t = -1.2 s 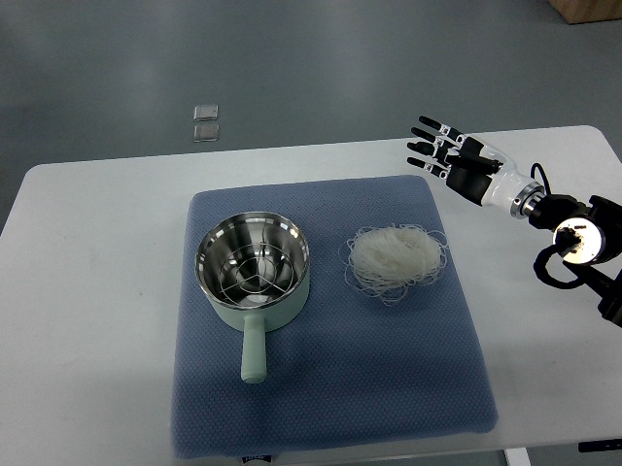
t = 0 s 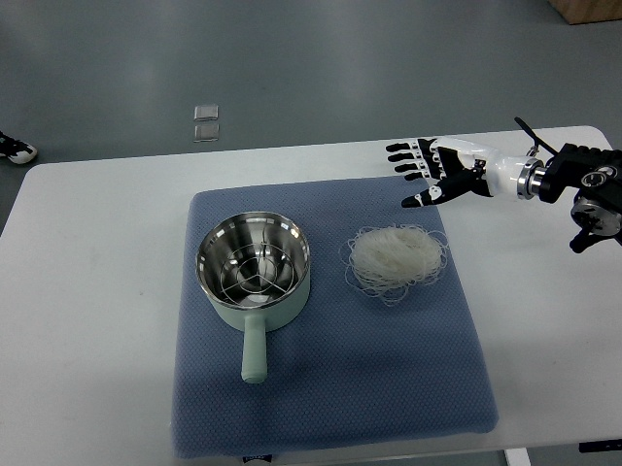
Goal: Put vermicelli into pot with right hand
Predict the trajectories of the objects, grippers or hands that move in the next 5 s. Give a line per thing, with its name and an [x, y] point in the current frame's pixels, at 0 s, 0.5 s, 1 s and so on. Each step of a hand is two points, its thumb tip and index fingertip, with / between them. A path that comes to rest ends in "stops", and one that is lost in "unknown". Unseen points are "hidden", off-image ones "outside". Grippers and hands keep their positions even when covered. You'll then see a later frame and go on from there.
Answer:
white vermicelli bundle: [396, 259] [396, 259] [396, 259] [391, 261] [350, 228] [309, 195] [273, 178] [254, 228] [253, 252] stops
black and white robot hand: [402, 204]/[387, 149] [404, 248]/[365, 191] [409, 274]/[367, 220] [399, 281]/[366, 233] [360, 242]/[325, 193] [321, 203]/[284, 154] [286, 180]/[247, 131] [268, 226]/[225, 181] [271, 237]/[207, 181] [310, 207]/[271, 139] [357, 189]/[332, 133]

